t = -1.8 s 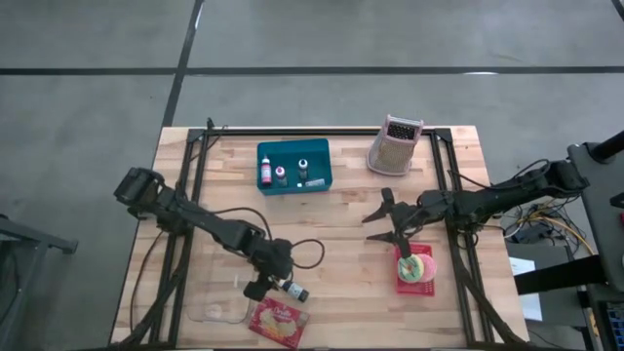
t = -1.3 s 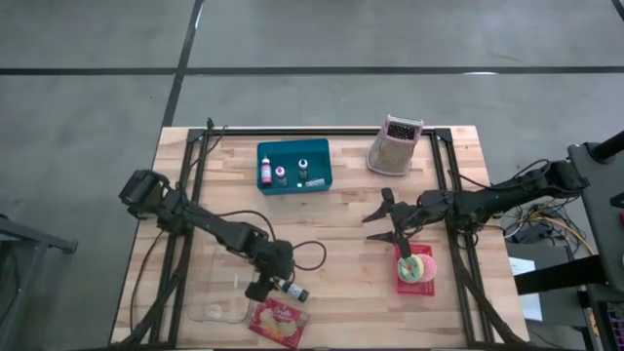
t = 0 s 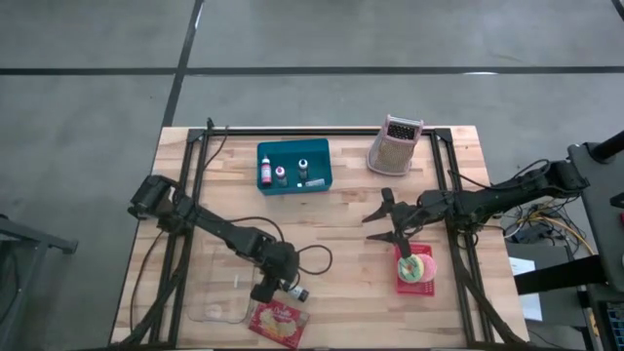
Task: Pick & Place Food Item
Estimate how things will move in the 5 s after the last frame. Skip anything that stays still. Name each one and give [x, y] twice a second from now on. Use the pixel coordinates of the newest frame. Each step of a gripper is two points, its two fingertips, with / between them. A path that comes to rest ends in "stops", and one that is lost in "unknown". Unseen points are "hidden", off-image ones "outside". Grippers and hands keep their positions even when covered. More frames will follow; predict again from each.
small dark bottle with white cap: [295, 291] [296, 280] hidden hidden hidden hidden hidden [292, 172] stops
robot's left gripper: [284, 279]/[279, 289] [282, 277]/[280, 284] [286, 260]/[284, 267] [279, 223]/[277, 230] [278, 185]/[274, 190] [289, 166]/[283, 168] [296, 152]/[290, 154] [297, 157]/[290, 158] [290, 155]/[283, 157] [290, 158]/[284, 160] [289, 161]/[282, 162]

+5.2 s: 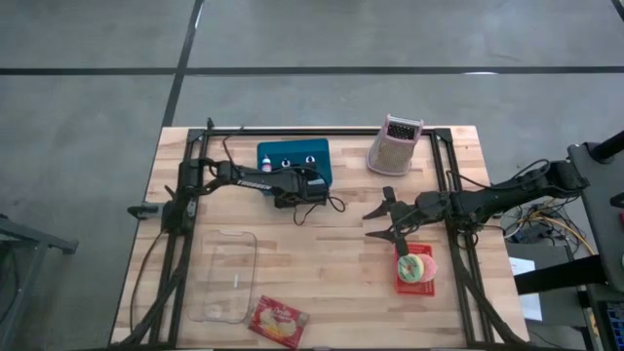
robot's left gripper: [289, 161]/[283, 162] [293, 156]/[278, 160] [296, 157]/[281, 162] [294, 172]/[280, 179] [292, 190]/[283, 199] [279, 203]/[281, 217] [275, 226]/[283, 242] [256, 236]/[266, 254] [242, 244]/[244, 266] [236, 243]/[232, 261] [255, 233]/[252, 249]
robot's right gripper: [365, 234]/[363, 219] [365, 234]/[363, 219] [365, 234]/[363, 219] [365, 234]/[363, 219] [365, 234]/[362, 219] [365, 233]/[362, 218] [364, 232]/[361, 217] [366, 233]/[362, 217] [388, 226]/[385, 210] [391, 231]/[387, 215] [402, 225]/[397, 209]

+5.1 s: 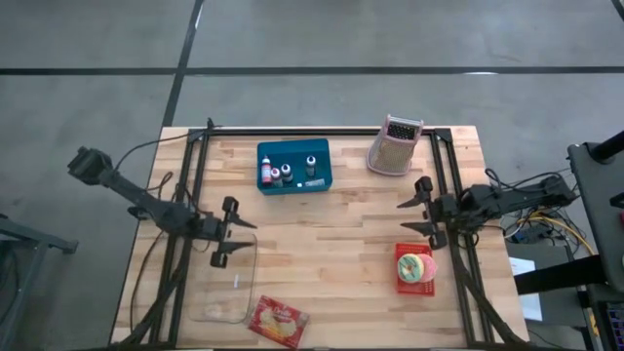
robot's left gripper: [257, 229]/[254, 245] [261, 223]/[260, 238] [262, 223]/[260, 238] [266, 229]/[264, 243] [278, 252]/[273, 266] [287, 280]/[279, 293] [287, 293]/[279, 306] [288, 299]/[280, 313] [284, 303]/[277, 315] stops

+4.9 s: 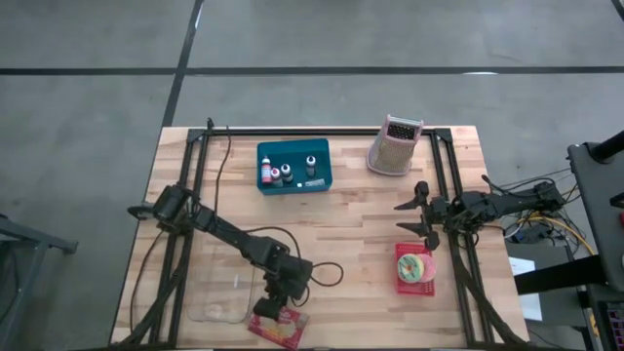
red food packet: [279, 324] [278, 325] [277, 326] [284, 325] [299, 318] [319, 306] [300, 291] [281, 275] [262, 265] [244, 277] [235, 281]
robot's left gripper: [284, 307]/[276, 320] [283, 311]/[278, 318] [282, 313]/[282, 313] [289, 312]/[289, 312] [301, 302]/[301, 302] [316, 291]/[316, 291] [305, 260]/[305, 260] [277, 244]/[277, 244] [249, 252]/[249, 252] [234, 257]/[234, 257] [225, 269]/[225, 269]

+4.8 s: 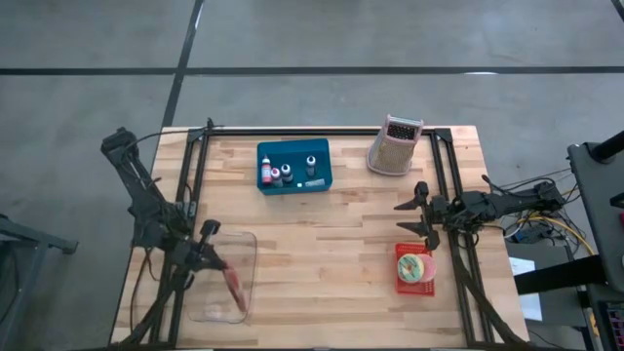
red food packet: [234, 288] [237, 273] [239, 269] [239, 268] [237, 270] [234, 273] [232, 277] stops
robot's left gripper: [227, 270]/[227, 270] [227, 259]/[227, 259] [231, 258]/[231, 258] [232, 255]/[232, 255] [228, 263]/[228, 263] [228, 262]/[227, 264] [233, 250]/[229, 264] [239, 239]/[236, 255] [239, 242]/[236, 257] [245, 251]/[238, 266] [255, 227]/[249, 241]
robot's right gripper: [396, 224]/[394, 210] [396, 224]/[394, 210] [396, 224]/[394, 210] [396, 224]/[394, 210] [396, 224]/[394, 210] [396, 224]/[393, 211] [396, 225]/[393, 211] [396, 223]/[394, 209] [395, 217]/[394, 204] [397, 219]/[395, 205] [395, 210]/[394, 196]

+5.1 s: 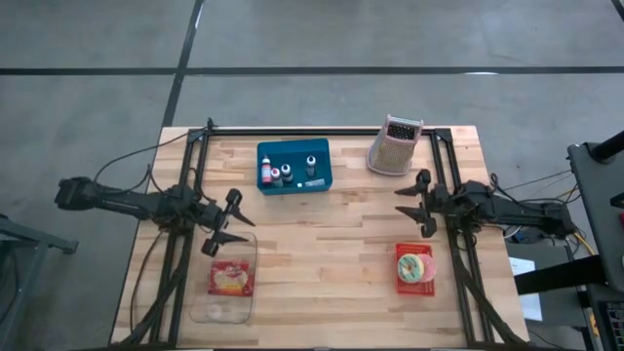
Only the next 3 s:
robot's left gripper: [255, 226]/[249, 241] [245, 223]/[239, 237] [244, 218]/[239, 233] stops

